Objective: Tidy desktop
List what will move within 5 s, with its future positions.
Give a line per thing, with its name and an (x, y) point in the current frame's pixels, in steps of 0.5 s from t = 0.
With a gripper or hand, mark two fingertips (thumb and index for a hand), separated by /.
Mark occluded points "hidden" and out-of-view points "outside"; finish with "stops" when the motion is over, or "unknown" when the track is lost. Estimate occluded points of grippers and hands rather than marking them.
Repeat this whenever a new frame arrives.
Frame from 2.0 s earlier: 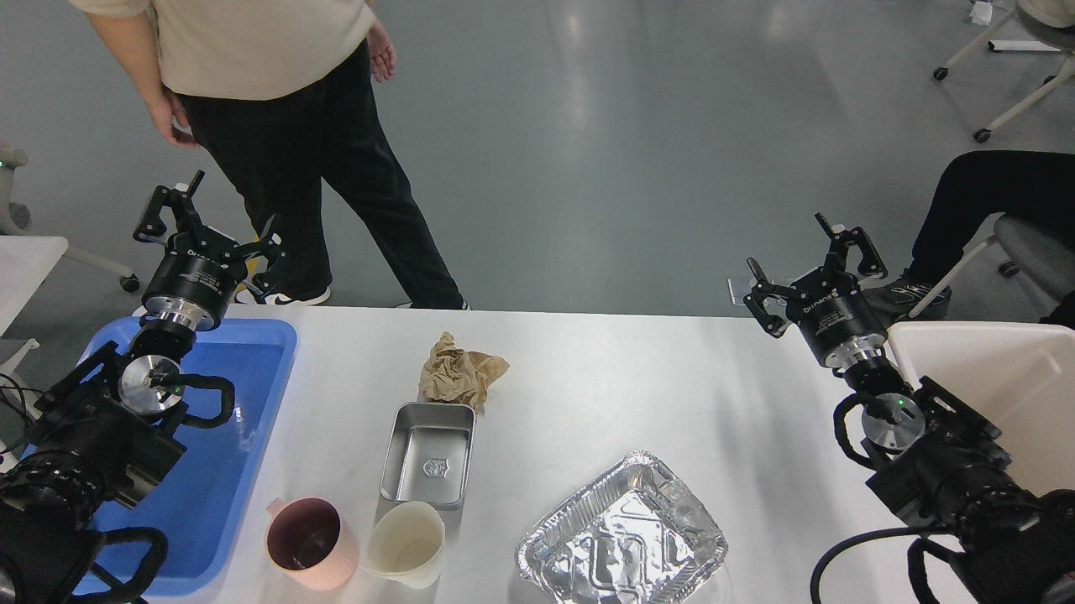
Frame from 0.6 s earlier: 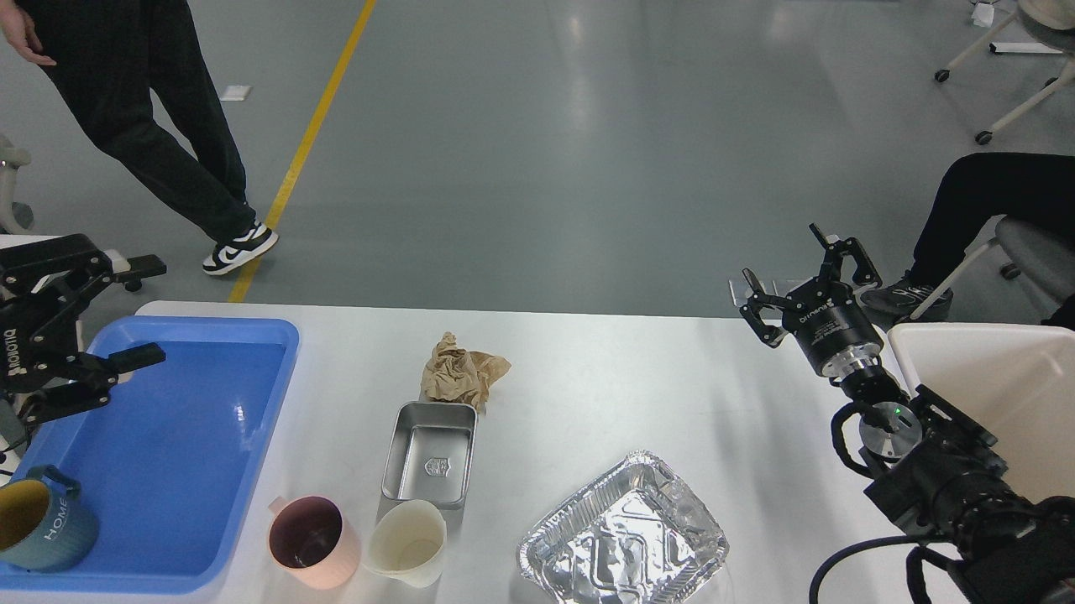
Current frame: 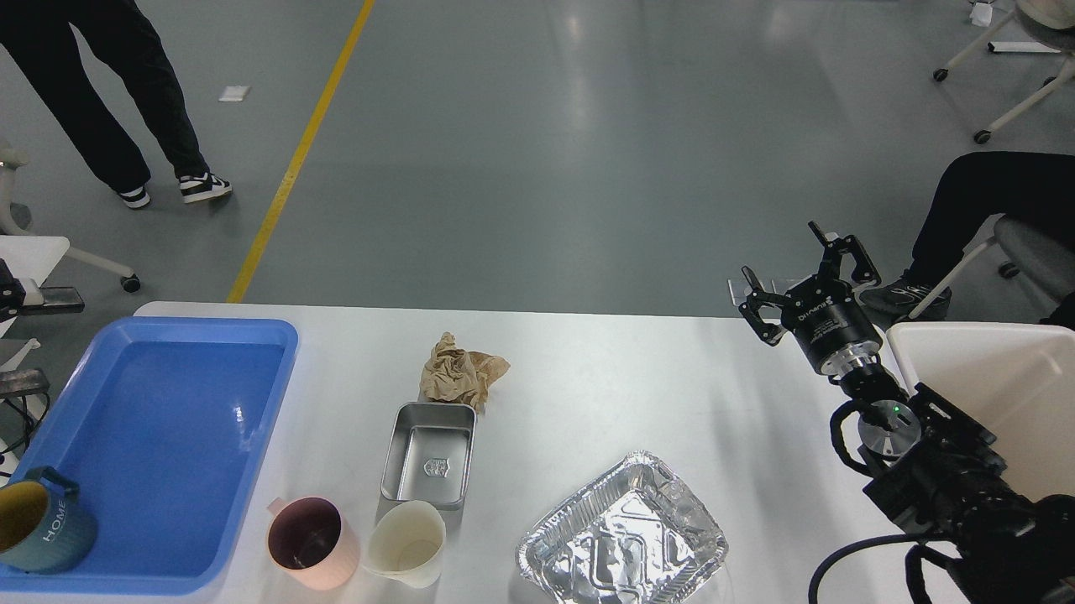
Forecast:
pink mug: (312, 544) (312, 544) (312, 544) (314, 544) (321, 550) (240, 352) (160, 366) (123, 425) (130, 493) (131, 551) (135, 520)
teal mug: (44, 523) (44, 523) (44, 523) (44, 523) (44, 523) (44, 523) (44, 523) (44, 523) (29, 545) (15, 565) (85, 470)
blue plastic tray: (153, 453) (153, 453) (153, 453) (153, 453) (153, 453) (153, 453) (153, 453) (150, 454) (126, 446) (102, 437) (141, 456)
robot's left gripper: (83, 296)/(49, 370) (176, 342)/(118, 391) (285, 470)/(215, 478) (316, 529)/(267, 530) (294, 547)/(294, 547) (238, 427)/(238, 427) (112, 196)/(112, 196) (78, 413)/(78, 413) (103, 496)/(103, 496) (95, 551)/(95, 551) (98, 521)/(98, 521)
robot's right gripper: (806, 216)/(746, 258) (802, 208)/(742, 250) (802, 208)/(742, 250) (815, 210)/(754, 252) (815, 212)/(754, 254) (815, 207)/(754, 250) (799, 195)/(739, 240) (798, 200)/(738, 245) (806, 211)/(746, 255) (804, 218)/(745, 262) (797, 217)/(738, 262)

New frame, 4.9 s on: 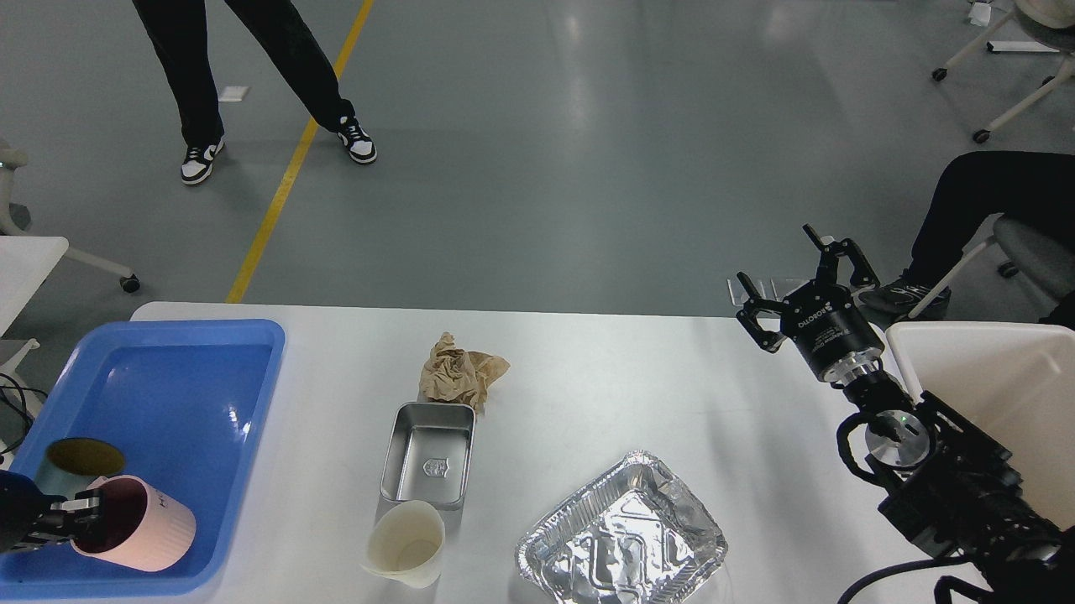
pink mug: (134, 522) (139, 510) (158, 517) stops
teal mug: (79, 471) (111, 465) stops
hand on the left: outside outside outside outside outside (169, 49)/(171, 64) (184, 69)/(185, 84) (188, 90)/(189, 105) (184, 98)/(185, 113) stops
hand on the right: outside outside outside outside outside (316, 19)/(323, 31) (340, 55)/(349, 70) (353, 80)/(361, 94) stops
robot's left gripper: (98, 523)/(98, 523) (101, 512)/(100, 512) (140, 504)/(76, 524) (173, 382)/(108, 409) (58, 49)/outside outside (187, 146)/(127, 183) (127, 280)/(56, 305) outside outside (130, 357)/(60, 383)
robot's right gripper: (799, 219)/(740, 263) (796, 221)/(737, 265) (795, 221)/(736, 265) (791, 214)/(732, 259) (790, 213)/(731, 258) (780, 211)/(722, 257) (776, 207)/(718, 253) (765, 211)/(708, 258) (760, 209)/(704, 257) (754, 208)/(699, 256) (744, 212)/(690, 261)

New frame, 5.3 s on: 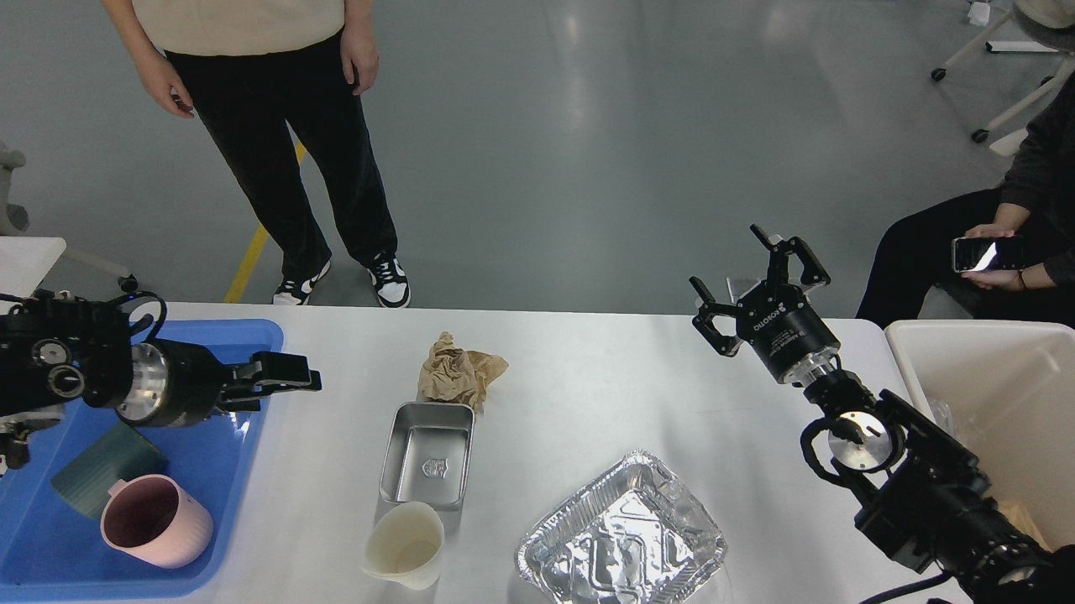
small steel tin: (428, 455) (428, 455) (428, 455) (428, 455) (407, 431) (364, 384) (171, 298) (126, 283) (152, 331) (181, 350) (205, 363)
robot's left gripper: (281, 365)/(222, 386) (389, 404)/(336, 420) (425, 436)/(384, 443) (416, 442)/(388, 446) (398, 456)/(396, 456) (343, 395)/(342, 395) (129, 302)/(127, 303) (81, 289)/(80, 289) (107, 347)/(106, 347) (131, 370)/(128, 371) (173, 373)/(152, 383)
robot's right gripper: (745, 216)/(691, 265) (749, 223)/(695, 272) (754, 230)/(700, 278) (757, 232)/(703, 280) (757, 233)/(704, 281) (756, 230)/(703, 278) (749, 225)/(695, 273) (746, 229)/(693, 277) (746, 235)/(693, 283) (746, 246)/(694, 294) (747, 249)/(695, 297)

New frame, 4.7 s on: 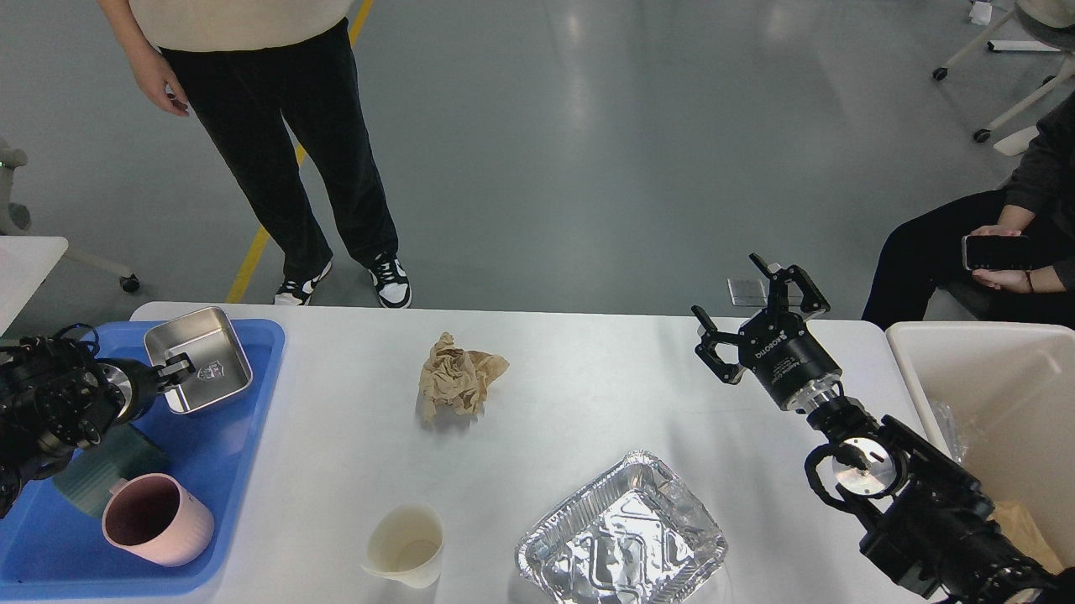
hand on the left: (185, 102)/(186, 116) (180, 98)/(182, 111) (178, 101)/(180, 116) (180, 102)/(182, 117) (183, 105)/(185, 120) (183, 107)/(184, 121) (192, 111)/(193, 125) (203, 133)/(204, 151) (185, 197)/(174, 227) (152, 259)/(125, 298) (150, 282)/(111, 320)
hand on the right: outside outside outside outside outside outside outside (370, 8)/(381, 23) (308, 7)/(325, 37) (257, 31)/(277, 59) (248, 35)/(270, 63)
robot's left gripper: (163, 375)/(156, 378) (176, 359)/(125, 386) (230, 255)/(182, 290) (272, 236)/(235, 278) (322, 201)/(310, 258) (327, 190)/(359, 252) (358, 206)/(402, 260) (358, 223)/(401, 275) (378, 245)/(421, 296) (398, 252)/(442, 302) (391, 269)/(434, 319)
robot's right gripper: (746, 248)/(694, 296) (747, 249)/(695, 297) (743, 241)/(690, 289) (741, 243)/(689, 291) (733, 240)/(681, 289) (747, 240)/(695, 288) (764, 244)/(712, 291) (760, 246)/(719, 302) (905, 375)/(950, 427) (1063, 480)/outside (954, 477)/(1029, 505)

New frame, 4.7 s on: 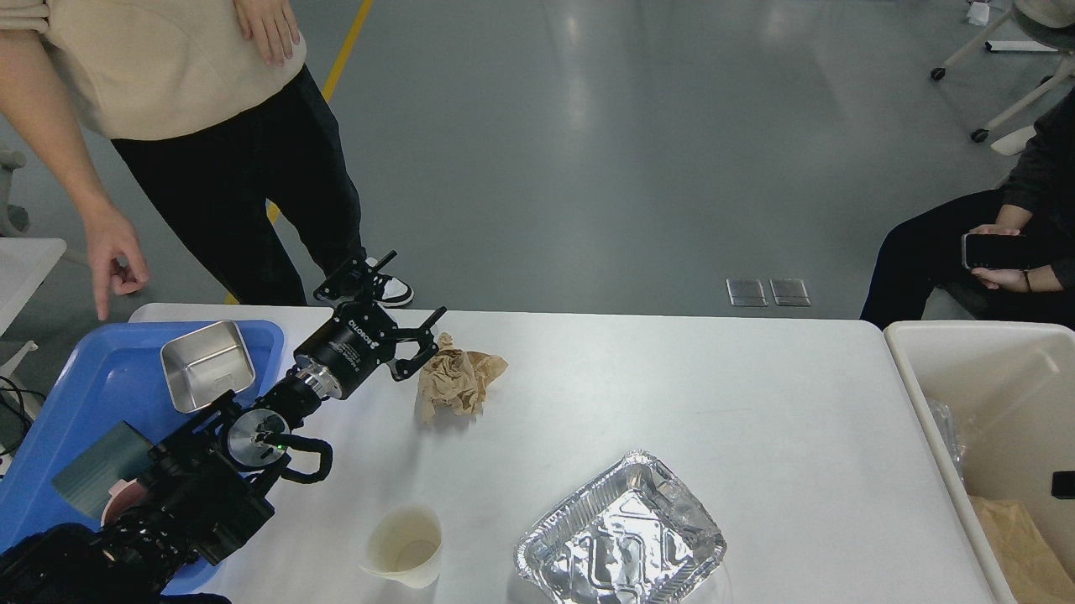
aluminium foil tray: (623, 537) (623, 537) (623, 537) (623, 537) (624, 537) (627, 534) (632, 514) (716, 466) (765, 407) (683, 333) (597, 305)
hand on the left: (141, 280)/(102, 319) (157, 283)/(118, 321) (171, 285)/(133, 324) (173, 285)/(131, 324) (173, 285)/(133, 324) (178, 280)/(140, 316) (208, 210)/(210, 235) (178, 140)/(179, 156) (156, 85)/(157, 96) (120, 88)/(120, 104) (98, 79)/(85, 101)
hand on the right: (245, 35)/(267, 64) (250, 35)/(271, 63) (254, 35)/(276, 62) (256, 39)/(279, 66) (259, 42)/(283, 69) (263, 42)/(285, 69) (259, 44)/(276, 74) (254, 38)/(269, 60) (226, 31)/(241, 44) (148, 20)/(166, 33) (178, 12)/(195, 24)
robot's left gripper: (400, 253)/(443, 303) (385, 275)/(428, 324) (359, 296)/(403, 343) (352, 303)/(396, 350) (350, 304)/(394, 351) (350, 309)/(394, 356) (349, 310)/(393, 357) (343, 305)/(388, 352) (346, 300)/(390, 347) (346, 300)/(391, 346) (321, 290)/(368, 336)
robot's right gripper: (1058, 479)/outside (852, 461)/(915, 478) (702, 486)/(758, 481) (667, 490)/(721, 480) (657, 501)/(695, 493) (671, 507)/(681, 504) (680, 492)/(680, 492) (762, 456)/(762, 456) (856, 398)/(856, 398) (745, 334)/(745, 334) (655, 323)/(655, 323)

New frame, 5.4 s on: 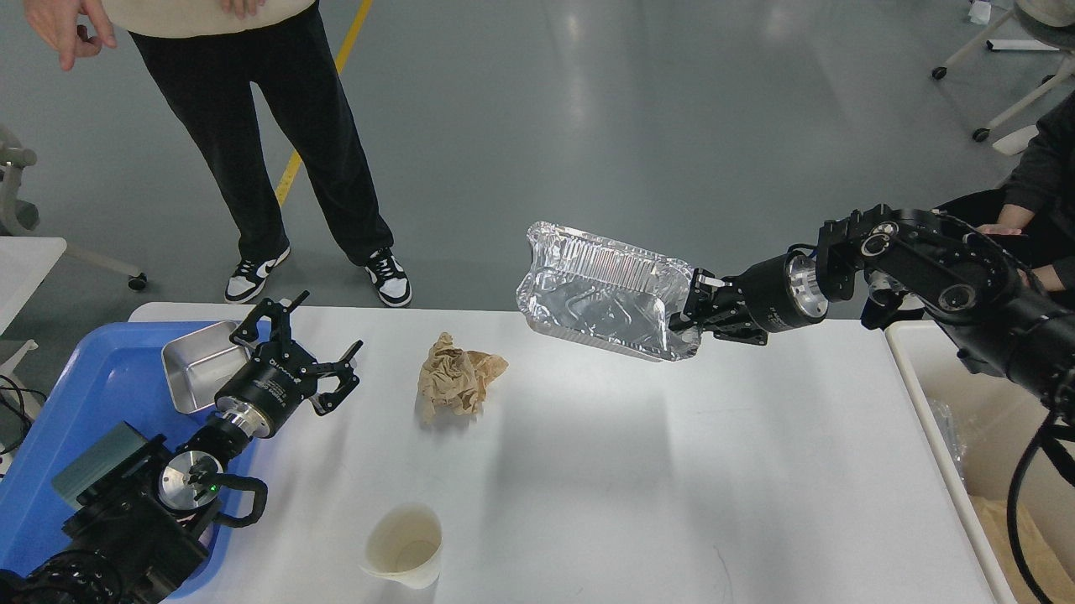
white paper cup: (406, 545) (406, 545) (406, 545) (406, 545) (406, 545) (406, 545) (406, 545) (406, 545) (405, 545) (402, 530) (462, 362)
hand on the left: (113, 44)/(65, 69) (183, 114)/(185, 140) (112, 121)/(109, 134) (165, 101)/(167, 117) (171, 100)/(175, 117) (164, 98)/(166, 113) (156, 96)/(158, 109) (144, 95)/(147, 110) (118, 93)/(123, 107) (101, 84)/(104, 97) (121, 86)/(124, 97)
hand on the right: (222, 3)/(239, 17) (260, 5)/(274, 18) (227, 20)/(244, 35) (225, 17)/(240, 31) (232, 12)/(247, 25) outside outside outside outside outside outside
robot's left gripper: (311, 296)/(358, 341) (296, 264)/(332, 322) (162, 260)/(155, 337) (66, 276)/(28, 348) (155, 347)/(94, 393) (273, 407)/(206, 419) (370, 497)/(309, 479) (392, 513)/(343, 492) (389, 528)/(384, 525) (384, 522)/(383, 522) (502, 234)/(500, 233)

